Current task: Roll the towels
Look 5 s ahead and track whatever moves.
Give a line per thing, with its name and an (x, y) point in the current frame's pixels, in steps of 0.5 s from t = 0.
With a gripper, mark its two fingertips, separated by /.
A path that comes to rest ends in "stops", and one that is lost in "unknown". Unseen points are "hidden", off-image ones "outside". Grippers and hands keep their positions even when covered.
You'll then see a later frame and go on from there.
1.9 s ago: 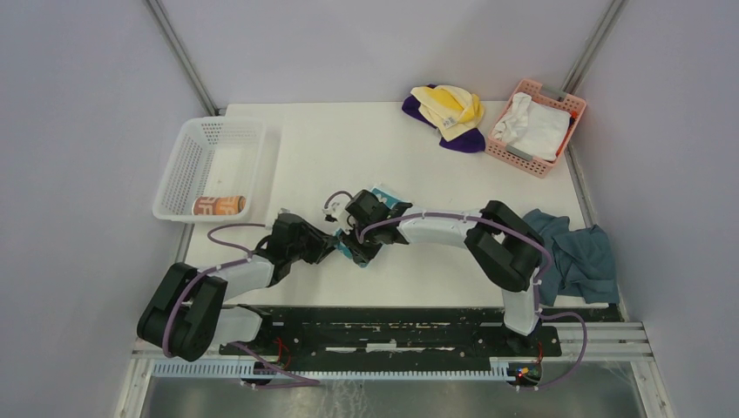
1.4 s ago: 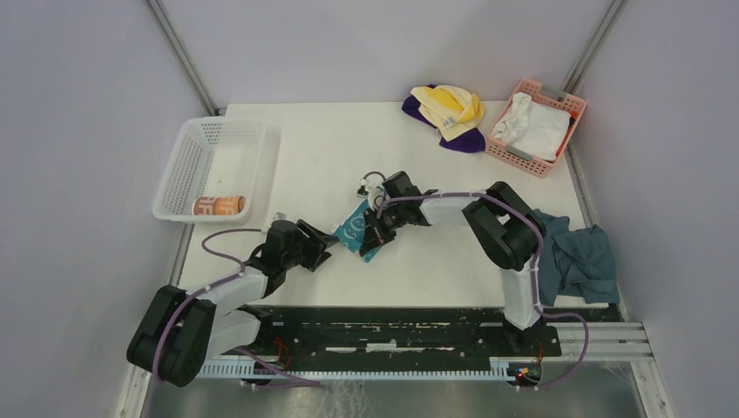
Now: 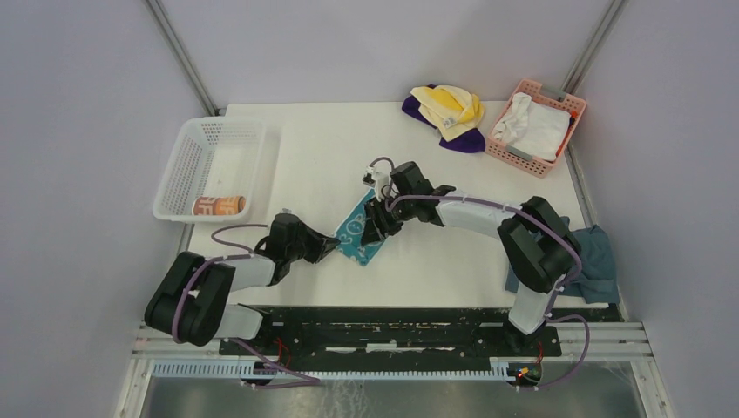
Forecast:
robot's left gripper: (338, 241)/(338, 241) (332, 243)/(332, 243) (332, 244)/(332, 244) (332, 243)/(332, 243) (332, 243)/(332, 243) (331, 238)/(331, 238) (321, 236)/(326, 223) (324, 252)/(331, 236) (331, 253)/(337, 239) (335, 252)/(341, 240) (338, 249)/(342, 240)
robot's right gripper: (361, 243)/(369, 237) (348, 268)/(355, 253) (350, 266)/(355, 253) (352, 263)/(357, 249) (354, 257)/(359, 244) (357, 251)/(357, 250) (360, 262)/(360, 261) stops

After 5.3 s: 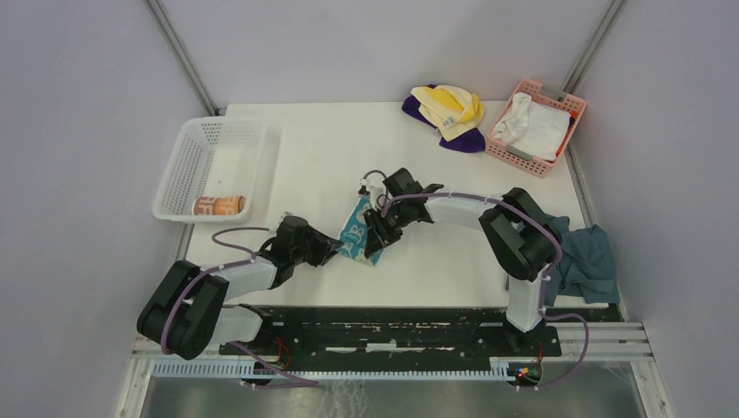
robot's left gripper: (338, 248)/(340, 243) (337, 248)/(340, 243) (337, 248)/(340, 243) (337, 248)/(340, 244) (330, 253)/(335, 246) (323, 254)/(334, 239) (326, 253)/(338, 239) (334, 242)/(338, 239) stops
robot's right gripper: (366, 255)/(370, 253) (358, 258)/(364, 248) (363, 271)/(367, 261) (364, 265)/(366, 260) (359, 269)/(359, 269) (354, 265)/(354, 265) (357, 259)/(357, 259) (360, 258)/(360, 258) (349, 260)/(355, 249) (351, 276)/(357, 260) (356, 263)/(358, 257)

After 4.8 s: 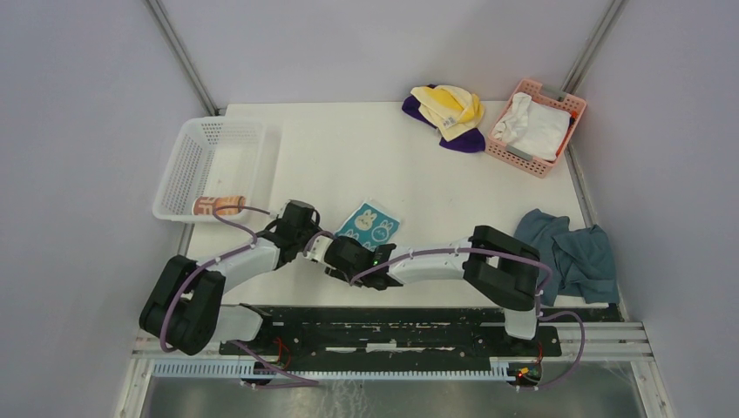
teal patterned towel: (366, 232) (364, 231) (354, 241) (356, 240) (359, 237) (361, 234) (362, 232) (361, 231) (356, 239) (356, 246) (364, 246)
robot's left gripper: (334, 245)/(336, 242) (330, 248)/(334, 242) (323, 252)/(334, 237) (323, 261)/(333, 245) (330, 254)/(338, 243) (333, 249)/(340, 239) (334, 249)/(341, 239) (335, 248)/(342, 238) (326, 254)/(336, 238) (325, 255)/(336, 240) (339, 253)/(346, 243)
robot's right gripper: (352, 270)/(356, 259) (357, 261)/(357, 261) (353, 266)/(353, 266) (357, 261)/(357, 261) (359, 260)/(359, 260) (362, 247)/(370, 239) (359, 261)/(365, 246) (359, 255)/(363, 245) (358, 255)/(358, 255) (358, 264)/(358, 264) (361, 263)/(363, 263)

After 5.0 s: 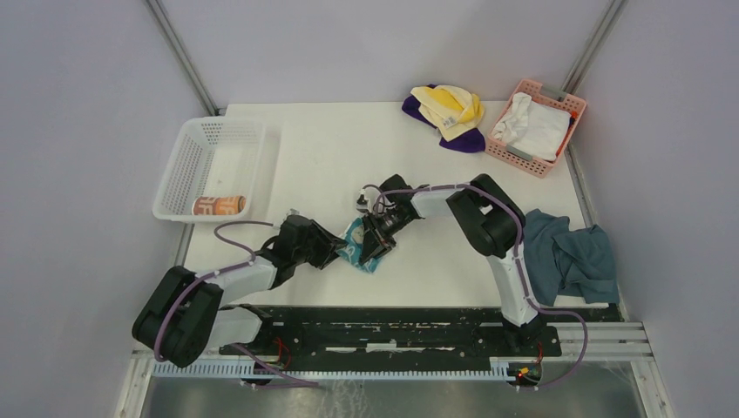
robot's right gripper: (361, 262)/(363, 263) (371, 246)/(380, 240) (362, 265)/(370, 251) (368, 263)/(373, 253) (365, 259)/(365, 259) (361, 267)/(361, 267) (367, 263)/(369, 264) (367, 250)/(375, 239) (368, 268)/(375, 254) (373, 261)/(375, 256) (362, 264)/(364, 262)

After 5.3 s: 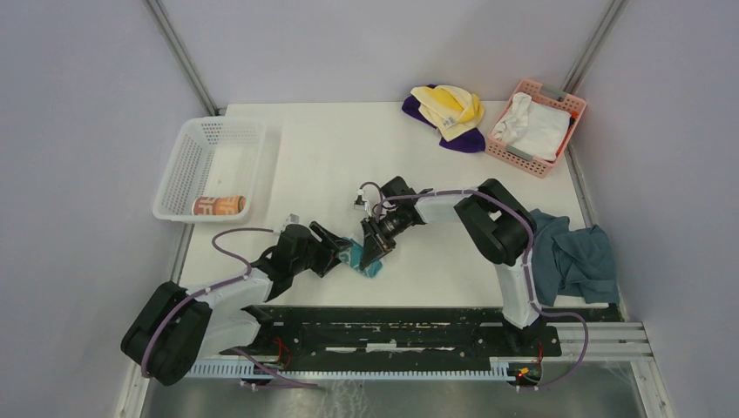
teal patterned towel: (361, 257) (367, 257) (368, 250) (351, 226) (334, 202) (306, 193) (274, 190) (242, 186) (231, 190) (227, 198) (225, 201)
robot's left gripper: (340, 258)/(350, 243) (353, 256)/(362, 241) (364, 249)/(368, 242) (365, 242)/(368, 236) (332, 207)/(334, 200) (244, 146)/(245, 139) (217, 153)/(217, 145) (225, 188)/(225, 181) (221, 199)/(222, 192) (216, 205)/(218, 198) (215, 212)/(219, 198)
robot's right gripper: (362, 267)/(363, 266) (368, 265)/(369, 266) (370, 262)/(371, 263) (377, 250)/(385, 248) (401, 228)/(421, 216) (414, 224)/(442, 212) (418, 223)/(446, 211) stops

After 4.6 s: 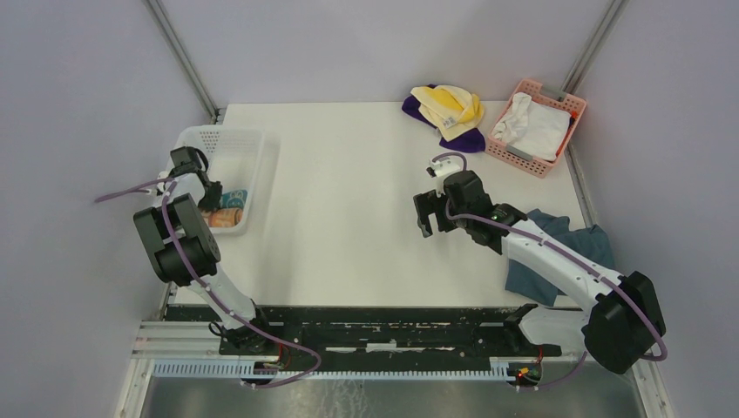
yellow towel: (449, 111) (449, 111) (449, 111) (449, 111) (449, 111) (449, 111) (449, 111) (448, 111) (447, 111) (436, 129) (409, 184)
robot's left gripper: (216, 207)/(217, 200) (215, 213)/(219, 198) (214, 211)/(219, 193) (209, 206)/(215, 184) (199, 189)/(212, 164) (235, 168)/(268, 154) (262, 189)/(294, 183) (272, 192)/(304, 189) (274, 193)/(306, 191) (280, 188)/(311, 189) (297, 201)/(323, 199)
robot's right gripper: (420, 221)/(448, 209) (420, 221)/(448, 209) (420, 220)/(448, 208) (420, 220)/(448, 208) (424, 215)/(454, 204) (445, 195)/(480, 187) (450, 163)/(482, 160) (461, 111)/(482, 116) (465, 110)/(465, 110) (437, 61)/(437, 61) (408, 131)/(411, 131)

